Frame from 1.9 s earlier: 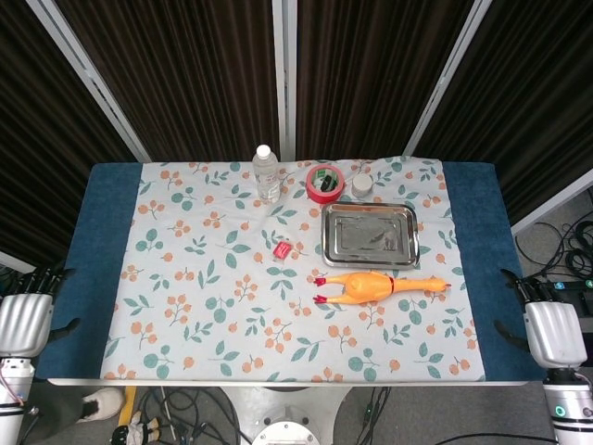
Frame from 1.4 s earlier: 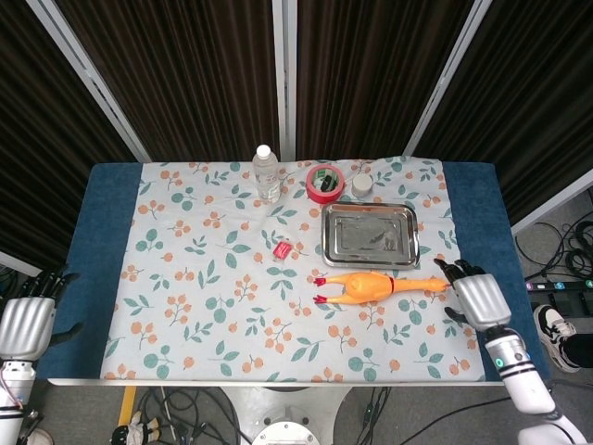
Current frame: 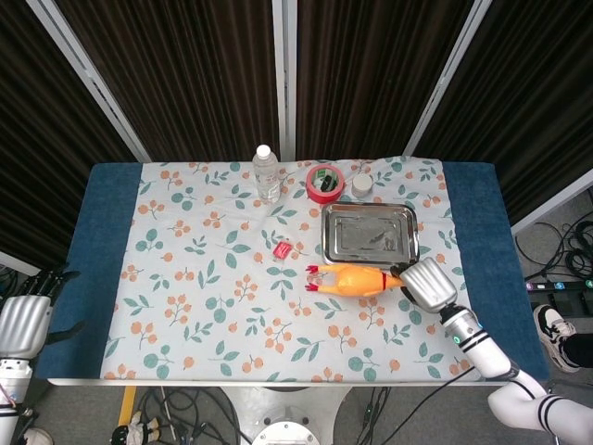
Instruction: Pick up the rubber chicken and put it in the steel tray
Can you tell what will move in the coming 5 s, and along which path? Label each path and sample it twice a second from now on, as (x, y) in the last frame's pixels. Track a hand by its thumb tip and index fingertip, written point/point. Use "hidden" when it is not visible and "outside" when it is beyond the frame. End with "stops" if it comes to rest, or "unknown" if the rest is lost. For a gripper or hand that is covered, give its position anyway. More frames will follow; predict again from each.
orange rubber chicken: (369, 280) (328, 268) (279, 264) (256, 254) (242, 246) (239, 248) (238, 247) (244, 242) (242, 246) (237, 246) (236, 248)
left robot hand: (82, 324)/(80, 273) (141, 290)/(143, 228) (179, 283)/(192, 219) (199, 281)/(214, 223) (213, 279)/(226, 229) (214, 271)/(219, 234) (213, 261)/(215, 230) (212, 251)/(216, 219) (210, 268)/(217, 214) (218, 271)/(228, 223) (219, 266)/(222, 233)
right robot hand: (402, 288)/(392, 271) (364, 269)/(349, 253) (303, 261)/(289, 248) (275, 254)/(262, 241) (259, 248)/(246, 235) (256, 250)/(243, 238) (258, 253)/(246, 242) (264, 248)/(253, 235) (259, 248)/(247, 235) (254, 249)/(241, 236) (254, 252)/(241, 239)

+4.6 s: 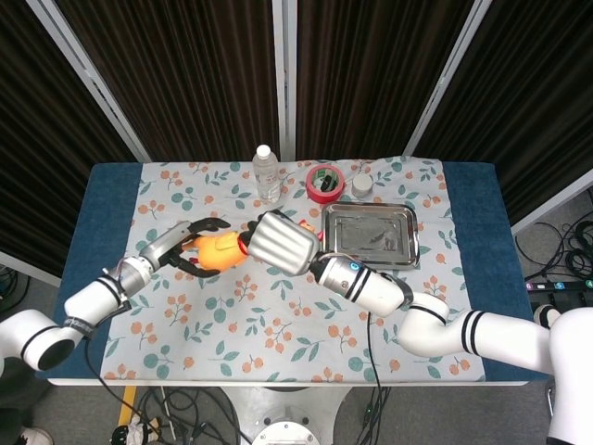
orange rubber chicken: (236, 247) (235, 248) (242, 245) (244, 244) (238, 246) (236, 246) (244, 244) (292, 235) (355, 222) (385, 220) (388, 227)
left robot hand: (220, 272)/(230, 225) (219, 264)/(220, 235) (211, 265)/(213, 220) (207, 268)/(211, 211) (217, 268)/(224, 225) (221, 260)/(223, 232) (218, 260)/(223, 222) (196, 266)/(199, 210) (178, 270)/(177, 210) (171, 268)/(168, 211) (169, 267)/(165, 210)
right robot hand: (253, 249)/(240, 236) (254, 252)/(241, 240) (260, 248)/(247, 235) (263, 246)/(250, 233) (256, 249)/(243, 236) (254, 252)/(243, 241) (265, 249)/(253, 237) (323, 240)/(309, 224) (391, 236)/(380, 213) (417, 240)/(411, 216) (417, 246)/(413, 221)

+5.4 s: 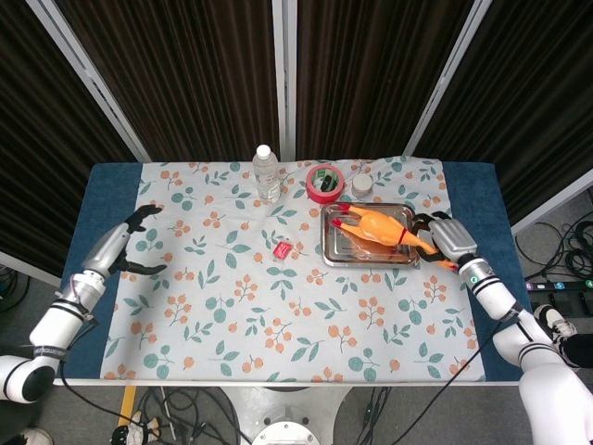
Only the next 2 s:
left robot hand: (167, 266)/(162, 210) (163, 263)/(157, 207) (161, 263)/(153, 207) (146, 266)/(139, 207) (107, 277)/(99, 218)
right robot hand: (418, 249)/(413, 222) (415, 249)/(410, 205) (416, 248)/(405, 195) (436, 252)/(427, 195) (496, 291)/(496, 235)

